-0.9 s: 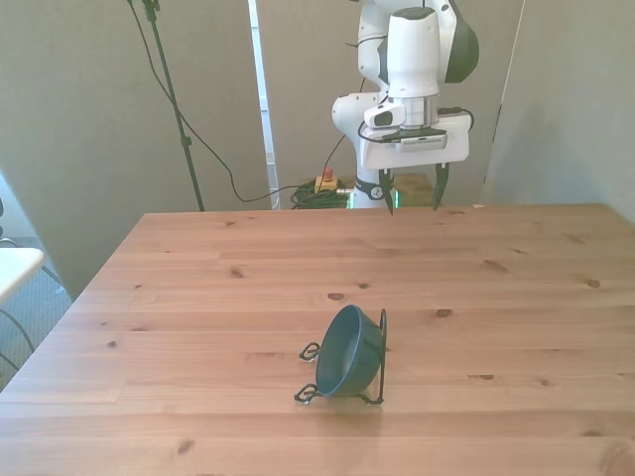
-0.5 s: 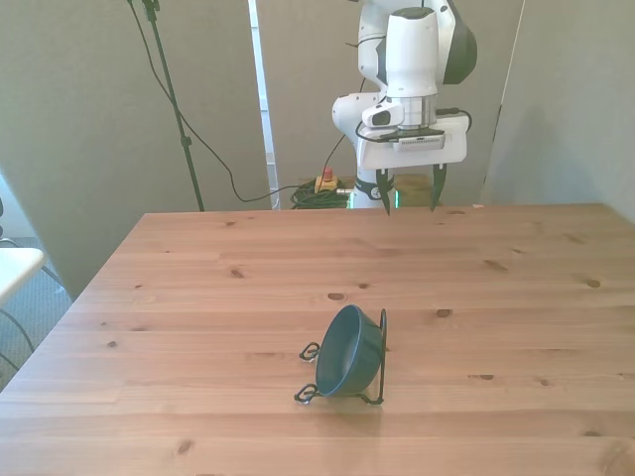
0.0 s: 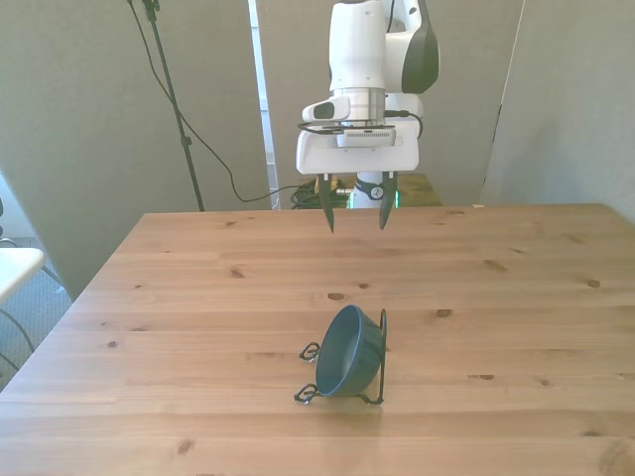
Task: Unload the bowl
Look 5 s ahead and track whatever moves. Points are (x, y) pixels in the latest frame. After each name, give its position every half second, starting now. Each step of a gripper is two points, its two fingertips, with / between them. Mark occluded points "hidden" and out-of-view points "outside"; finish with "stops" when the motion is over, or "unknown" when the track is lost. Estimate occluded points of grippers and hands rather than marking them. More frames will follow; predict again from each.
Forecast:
blue bowl: (349, 351) (349, 351) (349, 351) (349, 351) (349, 351) (349, 351) (349, 352) (348, 352) (347, 353) (360, 319) (377, 275)
gripper: (335, 228)/(381, 225) (321, 262)/(371, 251) (320, 296)/(368, 273) (329, 309)/(373, 283) (334, 329)/(373, 297) (338, 329)/(377, 294) (342, 318)/(372, 293) (352, 318)/(362, 310) (360, 313)/(361, 313) (357, 281)/(357, 281) (391, 242)/(391, 242)

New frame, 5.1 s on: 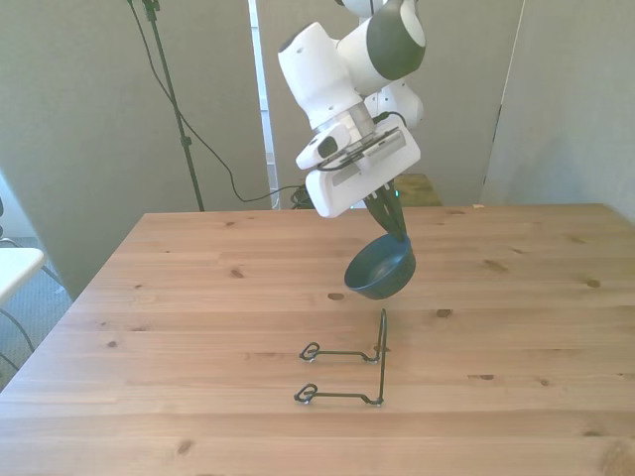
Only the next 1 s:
blue bowl: (380, 267) (383, 275) (383, 285)
gripper: (400, 238)/(400, 238) (411, 251)/(411, 251) (410, 274)/(411, 274)

